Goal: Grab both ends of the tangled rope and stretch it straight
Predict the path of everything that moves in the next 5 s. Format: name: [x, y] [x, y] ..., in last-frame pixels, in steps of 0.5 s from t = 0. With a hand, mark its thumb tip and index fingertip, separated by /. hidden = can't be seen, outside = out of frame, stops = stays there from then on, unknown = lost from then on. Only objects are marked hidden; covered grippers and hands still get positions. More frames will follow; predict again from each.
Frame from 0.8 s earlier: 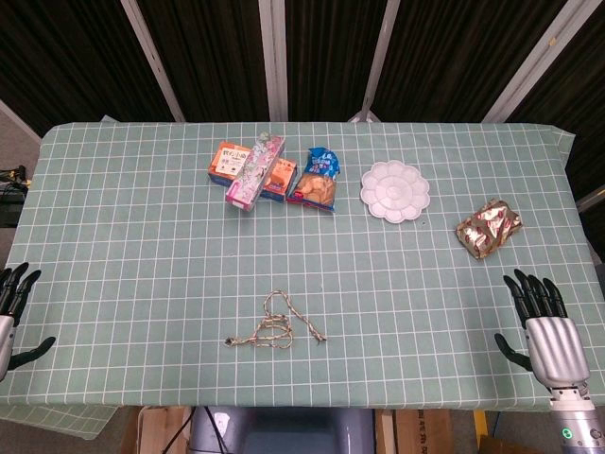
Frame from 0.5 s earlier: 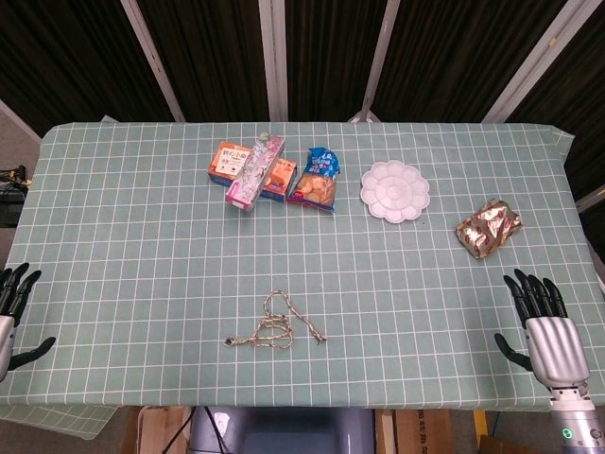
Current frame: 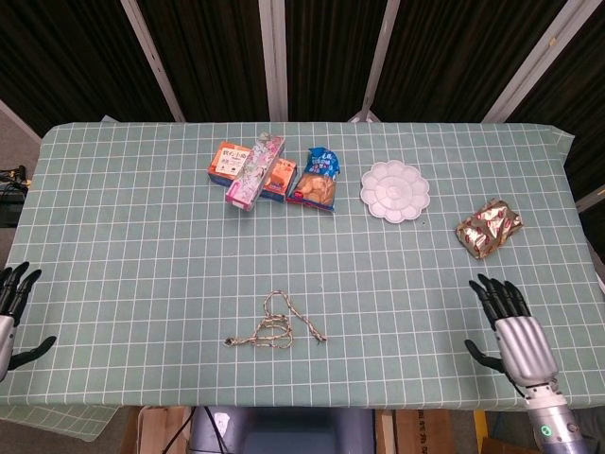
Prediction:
left robot hand: [55, 338]/[41, 270] [54, 336]/[40, 269] [54, 334]/[39, 267] [55, 333]/[40, 266] [56, 333]/[41, 266] [58, 334]/[43, 267] [58, 334]/[43, 267] [87, 336]/[83, 285] [128, 337]/[132, 302] [195, 337]/[200, 317] [219, 342]/[223, 325]
right robot hand: [466, 341]/[470, 282] [392, 348]/[389, 305] [336, 351]/[330, 321] [320, 347]/[317, 325] [318, 341]/[318, 325] [320, 337]/[320, 324] [323, 333]/[324, 326] [331, 328]/[332, 322] [339, 324]/[340, 318] [344, 323]/[345, 317] [346, 322]/[347, 316]

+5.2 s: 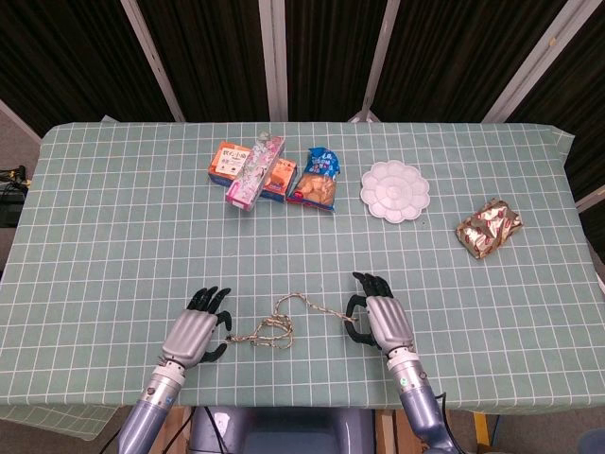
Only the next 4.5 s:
beige braided rope: [285, 323] [285, 323] [287, 323] [286, 320] [287, 309] [301, 289] [307, 287] [314, 294] [301, 302] [278, 308]
left robot hand: [225, 344]/[229, 329] [232, 341]/[233, 332] [233, 343]/[233, 338] [219, 328]/[219, 323] [185, 308]/[184, 302] [137, 296]/[135, 291] [108, 300]/[105, 295] [111, 306]/[109, 301] [110, 312]/[110, 295] [101, 319]/[103, 285]
right robot hand: [347, 322]/[348, 316] [347, 322]/[348, 316] [350, 322]/[352, 316] [363, 313]/[364, 308] [401, 294]/[403, 288] [461, 273]/[463, 267] [498, 275]/[501, 269] [508, 285]/[512, 280] [508, 296]/[517, 277] [510, 303]/[526, 263]

